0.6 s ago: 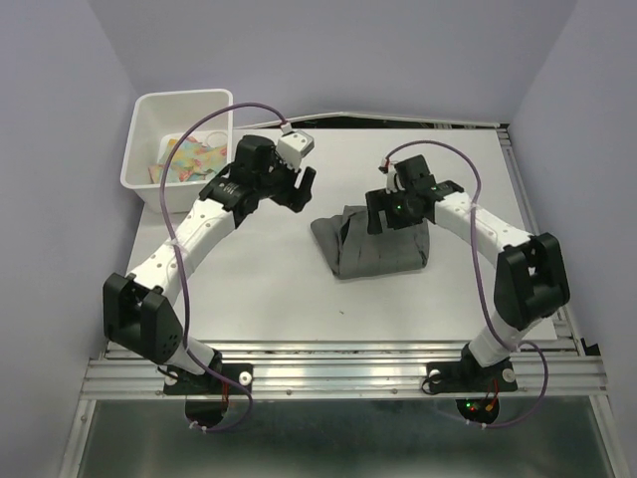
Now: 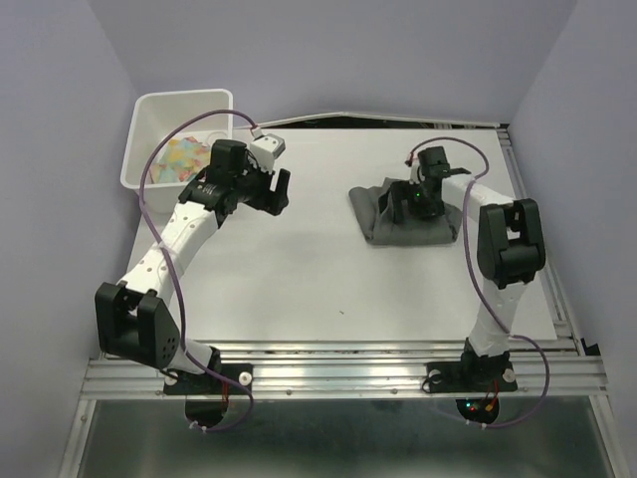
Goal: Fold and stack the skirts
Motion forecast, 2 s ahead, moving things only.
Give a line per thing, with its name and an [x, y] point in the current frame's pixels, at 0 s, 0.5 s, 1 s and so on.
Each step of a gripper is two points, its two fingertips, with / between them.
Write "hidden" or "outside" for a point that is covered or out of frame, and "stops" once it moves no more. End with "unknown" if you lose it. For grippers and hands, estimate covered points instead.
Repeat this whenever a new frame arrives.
folded grey skirt: [407, 213] [448, 170] stops
robot's left gripper: [263, 190]/[288, 202] [263, 197]/[287, 208] [254, 175]/[281, 187] [240, 140]/[270, 151] [234, 211]/[262, 226]
robot's right gripper: [398, 221]/[425, 217] [441, 180]/[466, 173] [440, 166]/[466, 161] [441, 134]/[472, 126] [405, 250]/[429, 244]

